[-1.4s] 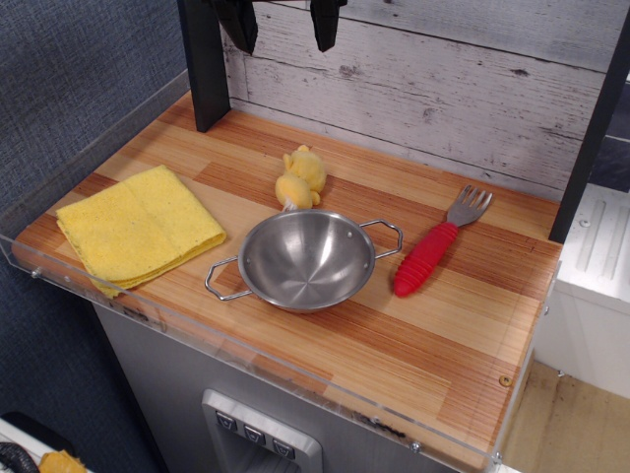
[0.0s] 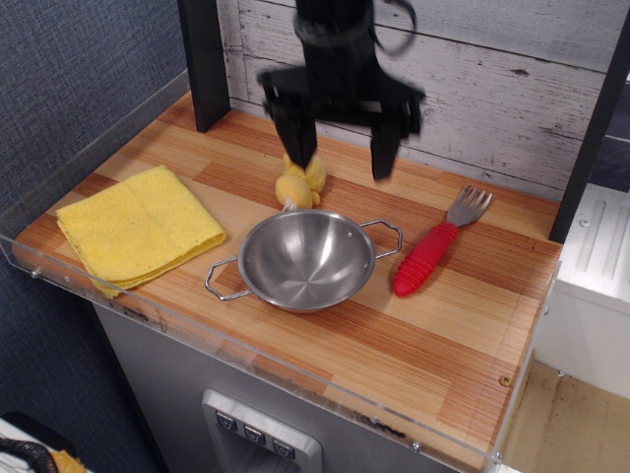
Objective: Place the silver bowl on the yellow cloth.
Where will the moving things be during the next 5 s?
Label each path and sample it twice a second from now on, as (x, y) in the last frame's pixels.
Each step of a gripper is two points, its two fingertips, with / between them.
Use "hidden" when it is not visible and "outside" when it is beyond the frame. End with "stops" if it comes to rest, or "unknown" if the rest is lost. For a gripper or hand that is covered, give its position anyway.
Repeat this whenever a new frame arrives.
silver bowl: (306, 261) (306, 261) (306, 261) (289, 263) (278, 262) (260, 219) (201, 172) (162, 151) (146, 186) (150, 187) (154, 187)
black robot gripper: (303, 168)/(381, 179) (309, 255)/(384, 278) (311, 290)/(373, 314) (320, 298)/(352, 312) (321, 290)/(341, 301) (300, 219)/(321, 227) (240, 165)/(260, 171) (198, 141)/(217, 146) (182, 173)/(200, 177) (183, 190)/(217, 192) (184, 206)/(234, 206)

